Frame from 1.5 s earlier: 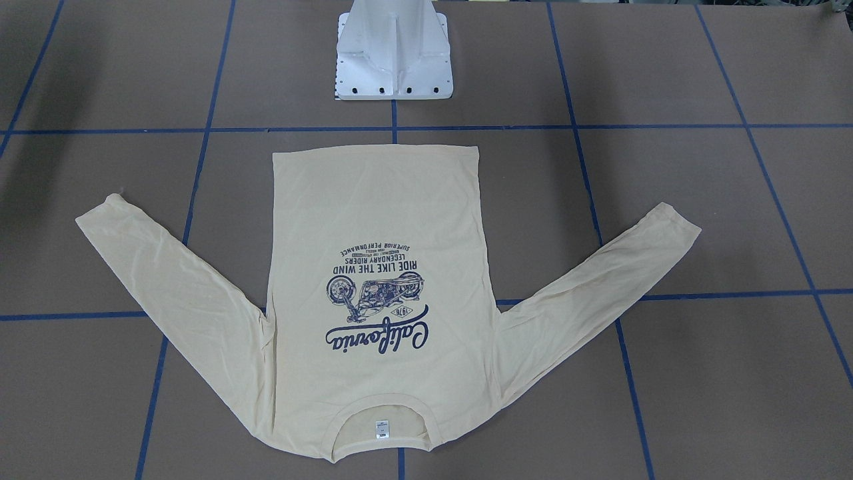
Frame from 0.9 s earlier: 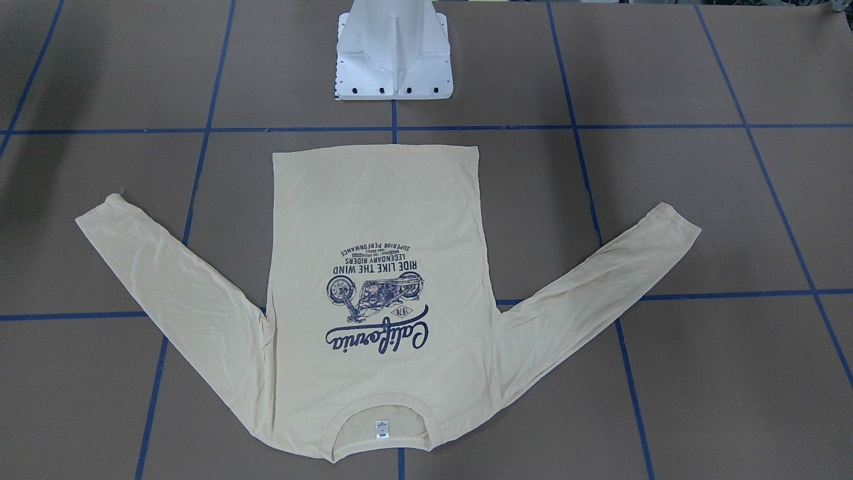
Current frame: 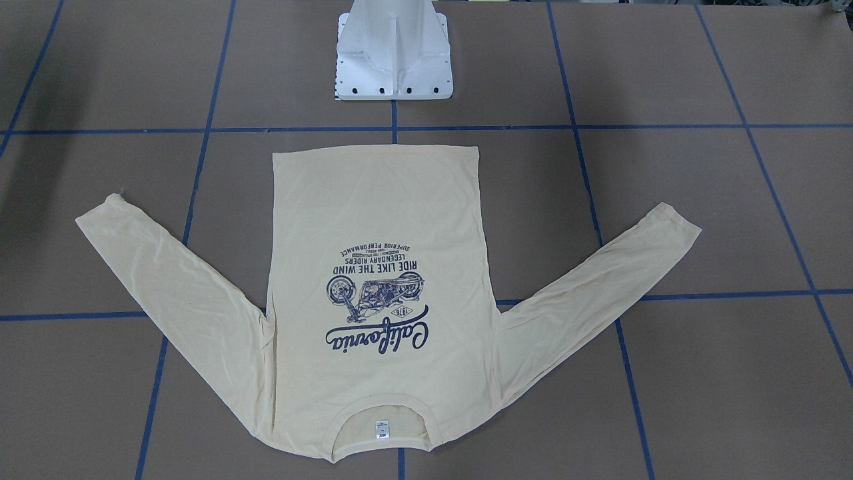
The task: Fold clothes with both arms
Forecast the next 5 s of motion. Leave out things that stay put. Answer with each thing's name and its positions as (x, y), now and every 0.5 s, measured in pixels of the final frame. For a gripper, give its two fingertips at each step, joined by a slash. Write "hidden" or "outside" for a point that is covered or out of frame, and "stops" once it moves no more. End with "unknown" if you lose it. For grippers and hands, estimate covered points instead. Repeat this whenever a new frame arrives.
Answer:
robot's right gripper: outside outside outside outside (76, 201)/(33, 204) (94, 223)/(61, 225) (94, 225)/(64, 226) (94, 223)/(68, 224) (93, 224)/(71, 225) (87, 224)/(86, 224) (91, 223)/(90, 223)

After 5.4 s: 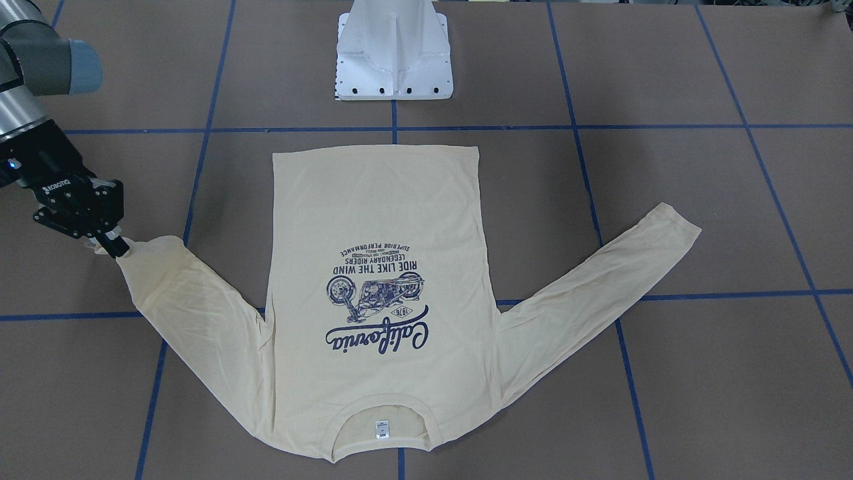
cream long-sleeve printed shirt: (385, 309) (398, 309) (409, 308) stops
robot's left gripper: outside outside outside outside outside outside (842, 196)/(784, 167) (766, 207)/(714, 189) (724, 214)/(676, 203) (706, 217)/(662, 207) (688, 217)/(655, 209)
robot's right gripper: (123, 255)/(122, 256) (227, 293)/(226, 293) (395, 322)/(393, 322) (505, 320)/(503, 319) (583, 299)/(535, 288) (539, 302)/(468, 282) (360, 278)/(287, 273) (112, 231)/(37, 239) outside outside outside

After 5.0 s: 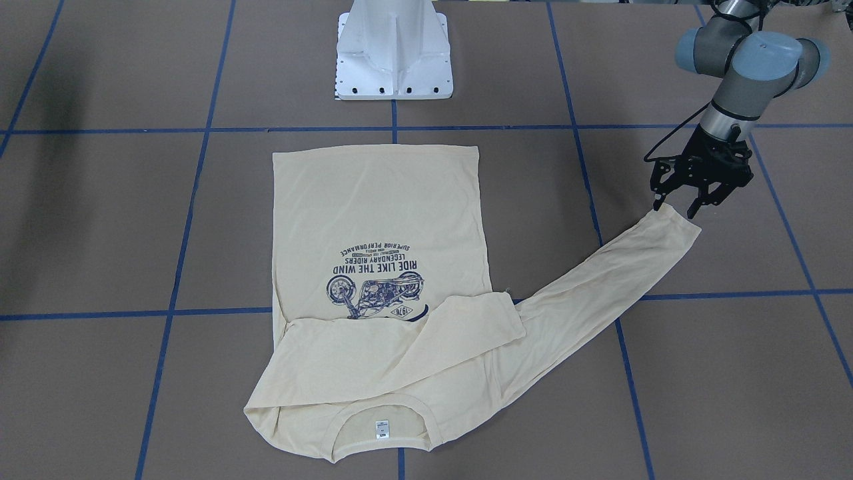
cream long-sleeve printed shirt: (413, 307) (413, 307) (413, 307) (413, 307) (412, 307) (411, 308) (409, 308) (399, 309) (394, 309) (389, 308) (386, 308)
robot's left gripper: (688, 217)/(655, 209) (680, 216)/(653, 209) (678, 215)/(652, 209) (673, 214)/(653, 209) (663, 212)/(662, 212) (670, 214)/(669, 213) (624, 229)/(624, 228) (535, 242)/(534, 242) (400, 270)/(399, 270) (319, 270)/(318, 270) (299, 260)/(261, 262)

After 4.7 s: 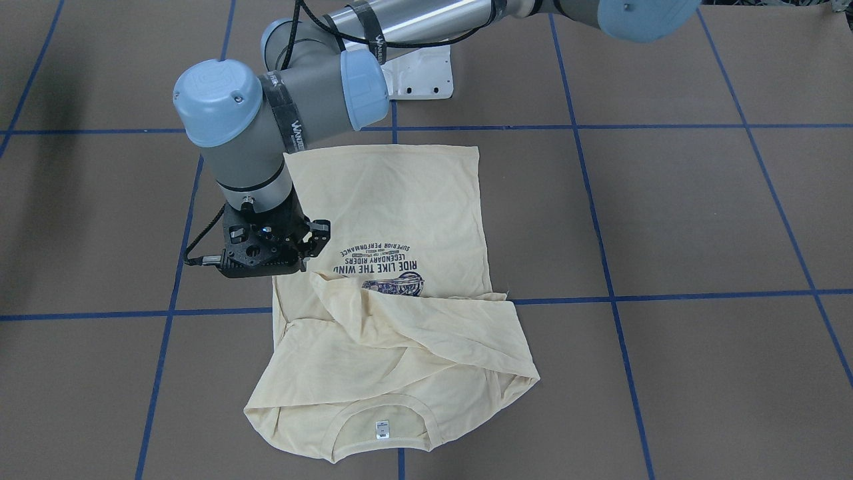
robot's left gripper: (304, 267)/(293, 268) (298, 253)/(245, 251) (387, 231)/(332, 220) (497, 176)/(448, 161) (501, 156)/(457, 144) (494, 151)/(456, 143) (486, 156)/(464, 152) (485, 156)/(466, 154) (482, 150)/(463, 149) (475, 148)/(464, 147) (472, 147)/(467, 146)
robot's right gripper: outside outside outside (87, 151)/(36, 154) (188, 149)/(142, 147) (224, 143)/(180, 143) (236, 146)/(193, 147) stops

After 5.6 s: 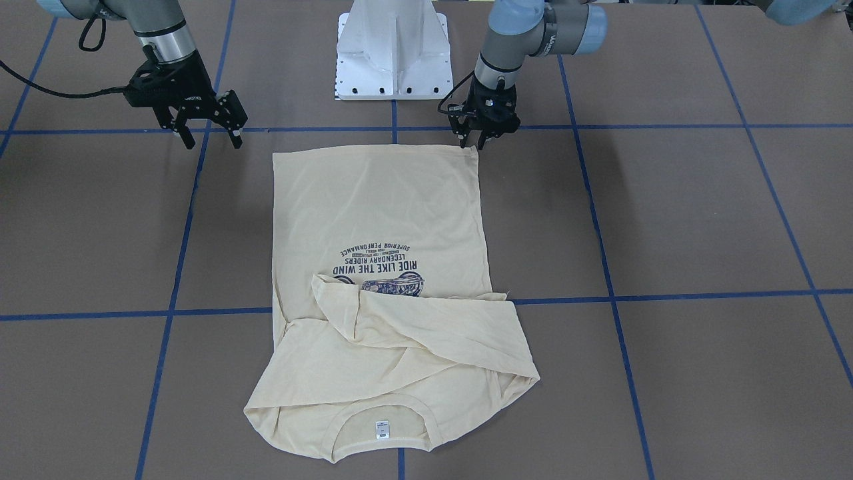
robot's right gripper: (238, 148)/(195, 149) (238, 149)/(195, 149) (239, 150)/(196, 150) (260, 151)/(220, 150) (285, 158)/(257, 156) (290, 160)/(276, 159) (286, 162)/(272, 161) stops

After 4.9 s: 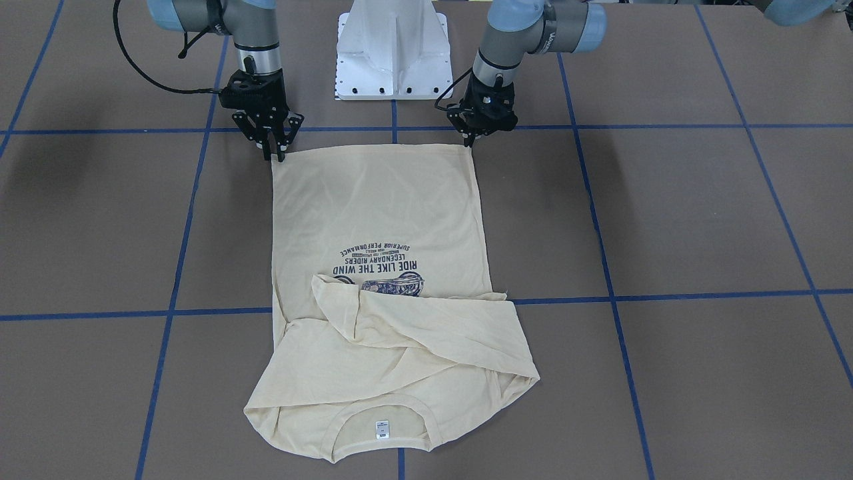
cream long-sleeve printed shirt: (386, 308) (386, 306) (387, 297) (390, 233) (394, 189) (398, 217) (401, 234) stops
robot's left gripper: (467, 146)/(467, 146) (466, 143)/(466, 143) (464, 88)/(463, 88) (482, 2)/(482, 2) (477, 70)/(476, 69) (508, 145)/(508, 145) (521, 216)/(520, 216) (524, 261)/(524, 261) (540, 265)/(513, 260) (560, 224)/(512, 213) (526, 191)/(486, 182)
robot's right gripper: (282, 162)/(268, 160) (277, 160)/(276, 160) (272, 116)/(271, 116) (262, 23)/(261, 23) (286, 85)/(285, 85) (280, 158)/(279, 157) (281, 231)/(279, 231) (288, 287)/(287, 287) (280, 299)/(257, 296) (259, 292)/(205, 293) (236, 291)/(182, 293)

